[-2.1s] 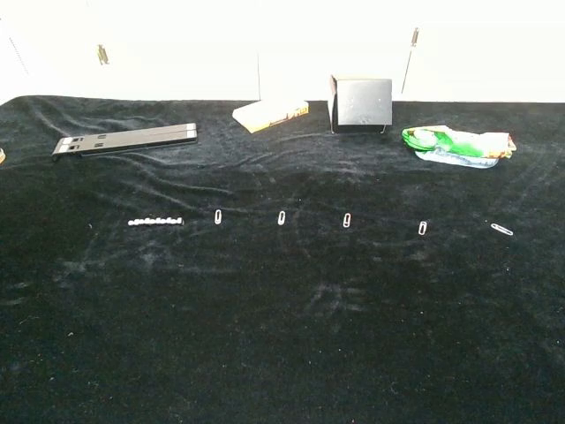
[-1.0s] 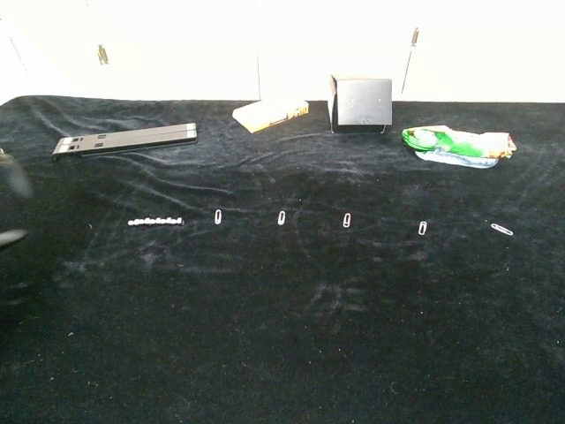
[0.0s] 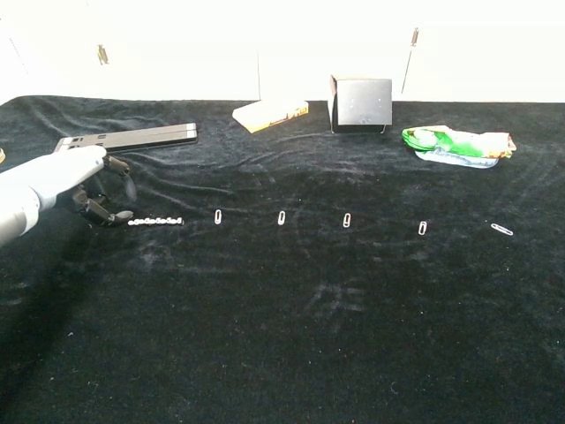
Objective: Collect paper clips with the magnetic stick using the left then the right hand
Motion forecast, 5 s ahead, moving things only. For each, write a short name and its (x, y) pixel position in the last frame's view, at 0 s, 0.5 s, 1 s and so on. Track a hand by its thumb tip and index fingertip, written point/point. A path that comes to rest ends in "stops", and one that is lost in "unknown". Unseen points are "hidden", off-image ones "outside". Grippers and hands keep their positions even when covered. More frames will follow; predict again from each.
silver beaded magnetic stick: (155, 222) (155, 222) (155, 222) (154, 216) (150, 214) (149, 195) (181, 202) (202, 211) (206, 199) (230, 196) (258, 199)
paper clip: (218, 216) (218, 216) (218, 216) (218, 216) (218, 216) (218, 216) (218, 216) (220, 216) (223, 204) (242, 203) (268, 207)
left robot hand: (132, 214)/(133, 201) (140, 221)/(140, 209) (147, 227)/(146, 216) (148, 224)/(139, 218) (145, 221)/(136, 214) (143, 203)/(132, 197) (175, 209)/(165, 202) (198, 216)/(189, 209) (204, 204)/(194, 197) (232, 200)/(220, 193) (261, 203)/(249, 194)

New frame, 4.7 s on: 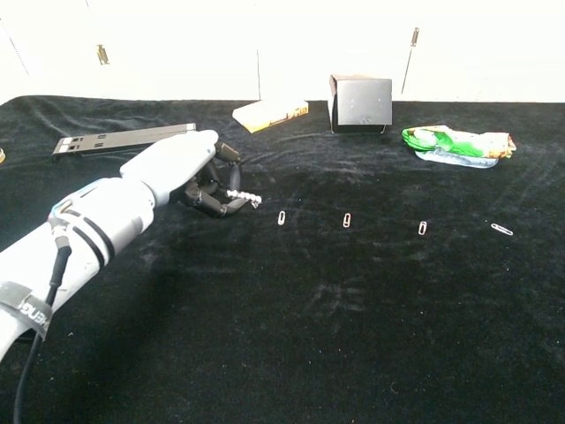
silver beaded magnetic stick: (244, 196) (268, 201) (284, 207) (282, 210) (271, 202) (270, 195) (296, 218) (337, 253) (353, 266) (345, 267) (334, 288)
paper clip: (255, 203) (277, 209) (292, 215) (288, 217) (278, 210) (279, 204) (305, 225) (347, 260) (362, 272) (353, 274) (360, 288)
paper clip: (282, 217) (282, 217) (282, 217) (281, 217) (275, 210) (276, 205) (302, 227) (344, 260) (359, 272) (350, 274) (349, 288)
left robot hand: (246, 200)/(235, 192) (270, 205)/(259, 196) (286, 210)/(275, 201) (284, 213)/(273, 204) (273, 205)/(263, 196) (272, 199)/(261, 190) (299, 223)/(287, 212) (343, 260)/(328, 249) (359, 272)/(345, 261) (350, 272)/(337, 261) (337, 279)/(343, 208)

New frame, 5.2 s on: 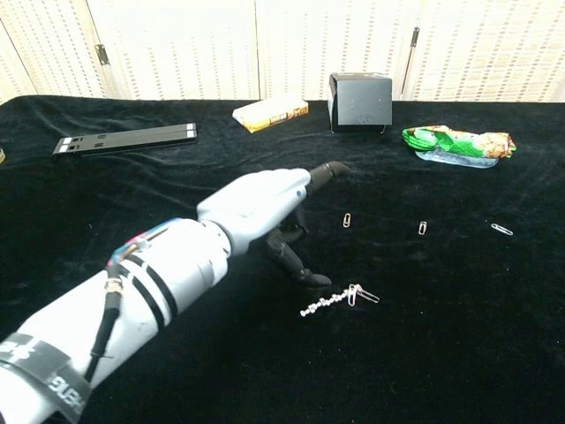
silver beaded magnetic stick: (330, 301) (330, 301) (330, 301) (330, 301) (330, 301) (330, 301) (330, 301) (330, 301) (328, 301) (327, 292) (324, 288)
paper clip: (368, 296) (368, 296) (368, 296) (368, 296) (368, 296) (368, 296) (368, 296) (368, 296) (367, 296) (366, 292) (362, 280)
left robot hand: (331, 283)/(350, 171) (194, 218)/(210, 98) outside outside outside outside outside outside outside outside outside
right robot hand: outside outside outside (484, 322)/(430, 284) (429, 322)/(384, 290) (361, 318)/(328, 295) (323, 314)/(295, 293) (316, 317)/(298, 303) (314, 318)/(307, 303) (313, 307)/(324, 289) (315, 301)/(310, 286)

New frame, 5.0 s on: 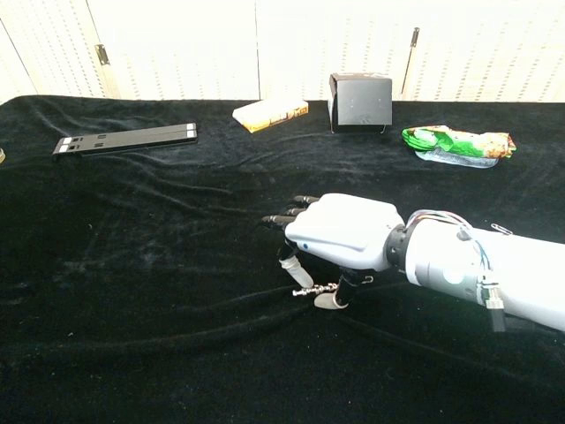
silver beaded magnetic stick: (324, 288) (320, 282) (325, 275) (344, 261) (348, 238) (373, 209) (443, 185) (480, 191) (507, 204) (512, 215) (507, 217)
paper clip: (362, 280) (338, 273) (345, 270) (363, 264) (358, 246) (378, 217) (446, 201) (482, 207) (510, 220) (519, 227) (516, 226)
paper clip: hidden (335, 276) (339, 271) (355, 268) hidden hidden (443, 196) (480, 202) (507, 216) (515, 225) (512, 226)
right robot hand: (315, 301)/(310, 286) (317, 298)/(307, 283) (319, 289)/(317, 275) (323, 274)/(339, 259) (321, 246)/(343, 231) (343, 219)/(369, 203) (411, 192)/(441, 177) (449, 195)/(480, 182) (477, 208)/(507, 195) (483, 220)/(512, 207) (479, 222)/(507, 210)

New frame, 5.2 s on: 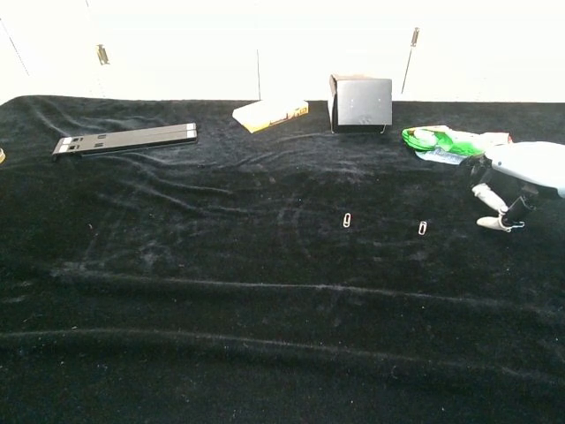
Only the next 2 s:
silver beaded magnetic stick: (505, 217) (546, 180) hidden hidden (552, 251)
paper clip: (515, 225) (547, 190) hidden hidden (563, 276)
paper clip: (510, 225) (542, 186) hidden hidden hidden
paper clip: (501, 226) (534, 182) hidden hidden hidden
right robot hand: (478, 222)/(505, 210) (507, 186)/(546, 172) outside outside (563, 216)/(511, 149)

